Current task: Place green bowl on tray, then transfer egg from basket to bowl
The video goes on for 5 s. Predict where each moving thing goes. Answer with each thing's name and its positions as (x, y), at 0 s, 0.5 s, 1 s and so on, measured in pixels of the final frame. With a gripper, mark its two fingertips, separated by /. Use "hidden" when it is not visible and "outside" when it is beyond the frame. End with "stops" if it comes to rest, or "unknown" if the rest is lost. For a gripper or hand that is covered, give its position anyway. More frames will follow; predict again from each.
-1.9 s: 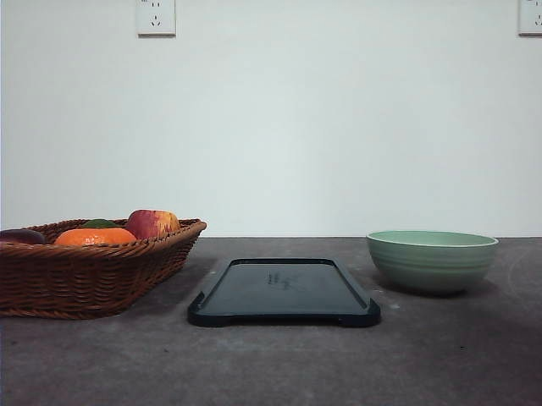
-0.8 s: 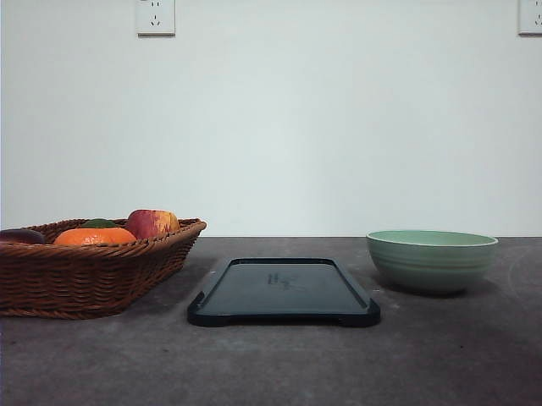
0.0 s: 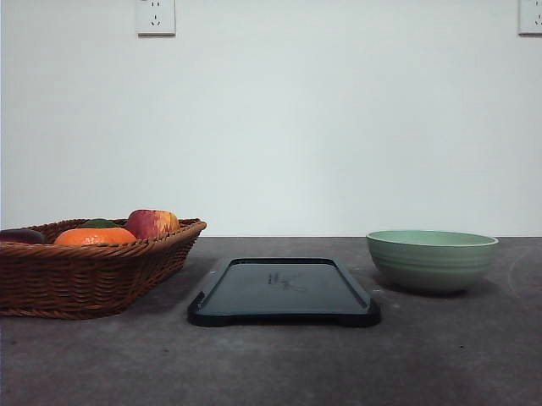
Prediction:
green ribbed bowl: (432, 262) (432, 262) (432, 262) (432, 262) (432, 262) (437, 262) (380, 223) (307, 174) (284, 231) (279, 253) (276, 256)
robot's left gripper: outside (3, 125)/(3, 125) outside/(24, 124) stops
robot's right gripper: outside (509, 146)/(509, 146) (488, 155)/(523, 168) (489, 172)/(523, 183) (473, 228)/(503, 234) (482, 259)/(482, 259) (478, 221)/(478, 221) (352, 172)/(352, 172) (322, 229)/(323, 229) (319, 249)/(319, 249) (313, 249)/(329, 252)

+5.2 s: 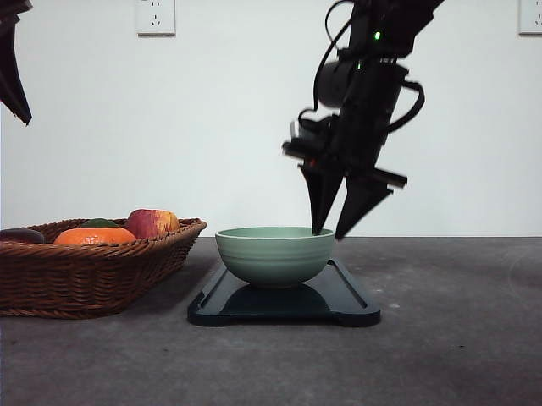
brown egg: hidden hidden hidden hidden hidden hidden hidden hidden hidden (94, 179) (222, 125)
robot's left gripper: outside/(24, 123) outside/(24, 124) outside/(25, 124) (17, 134)/(51, 122) (68, 173)/(103, 163) (90, 231)/(124, 227) (92, 254)/(127, 251) (91, 267)/(125, 263) (98, 267)/(116, 265) (99, 192)/(117, 189) (228, 133)/(243, 126)
robot's right gripper: (314, 239)/(330, 243) (312, 162)/(326, 167) (374, 157)/(390, 162) (444, 152)/(461, 158) (447, 129)/(464, 136) (447, 129)/(464, 136) (447, 128)/(464, 136) (446, 125)/(463, 132) (442, 119)/(459, 126) stops

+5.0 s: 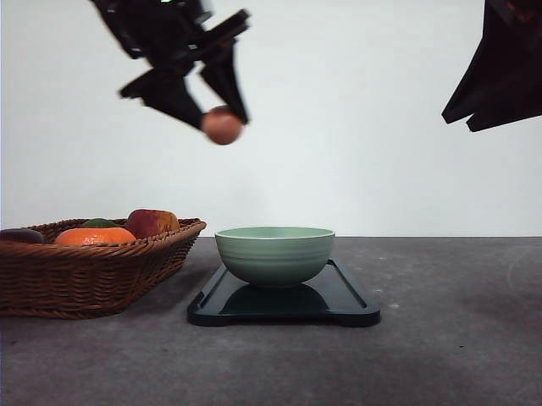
brown egg: (222, 125) (268, 178) (272, 214) hidden hidden hidden hidden hidden hidden hidden hidden
robot's left gripper: (228, 133)/(243, 126) (274, 182)/(290, 178) (276, 222)/(293, 220) (278, 260)/(295, 259) (275, 262)/(302, 260) (271, 224)/(298, 221) (228, 130)/(263, 120) (94, 135)/(135, 121) (25, 175)/(73, 159) (41, 175)/(41, 175) (26, 151)/(26, 151)

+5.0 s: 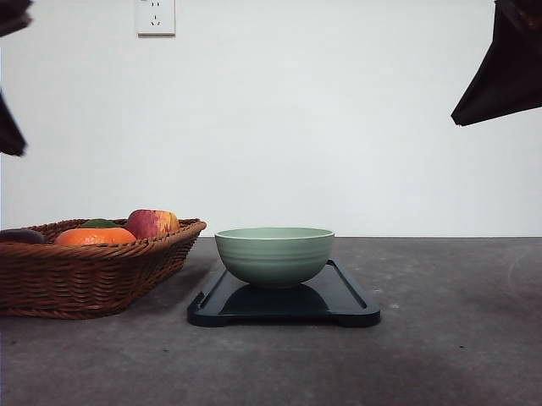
robot's left gripper: (26, 151)/(26, 151) outside outside stops
robot's right gripper: (449, 120)/(451, 120) (449, 120)/(450, 120) (449, 120)/(450, 120) (449, 120)/(450, 120) (491, 103)/(492, 103) outside outside stops

